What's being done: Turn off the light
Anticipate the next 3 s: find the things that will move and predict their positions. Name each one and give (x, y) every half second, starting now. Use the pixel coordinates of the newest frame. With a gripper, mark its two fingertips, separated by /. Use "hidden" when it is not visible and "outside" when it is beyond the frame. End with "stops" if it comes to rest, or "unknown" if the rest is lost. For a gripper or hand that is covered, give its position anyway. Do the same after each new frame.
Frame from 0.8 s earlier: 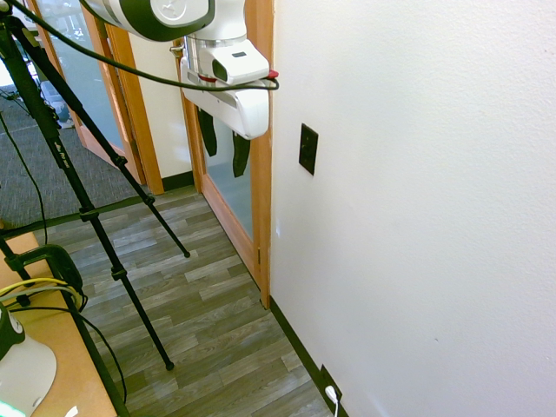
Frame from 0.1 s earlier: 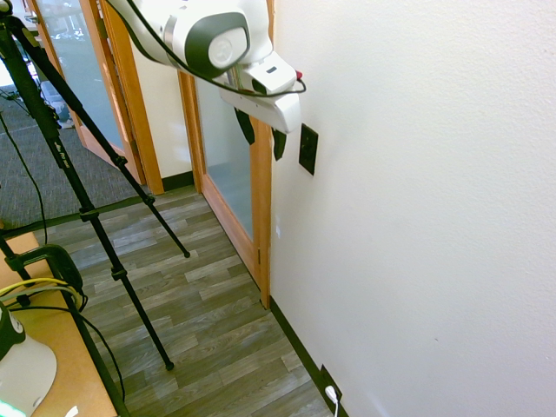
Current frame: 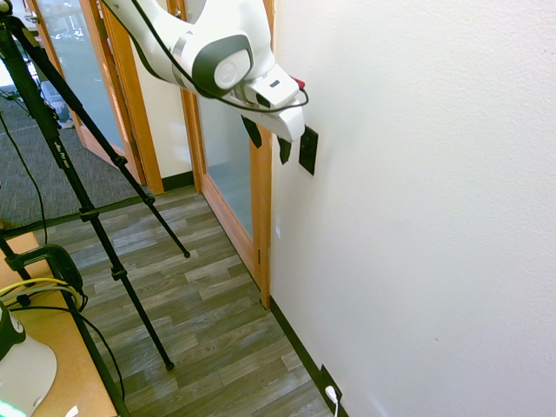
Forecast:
gripper: (285, 159)/(261, 145) (304, 158)/(282, 144) (308, 155)/(287, 141) (307, 151)/(293, 142) (303, 149)/(299, 146) (300, 152)/(300, 152) (301, 155)/(301, 155)

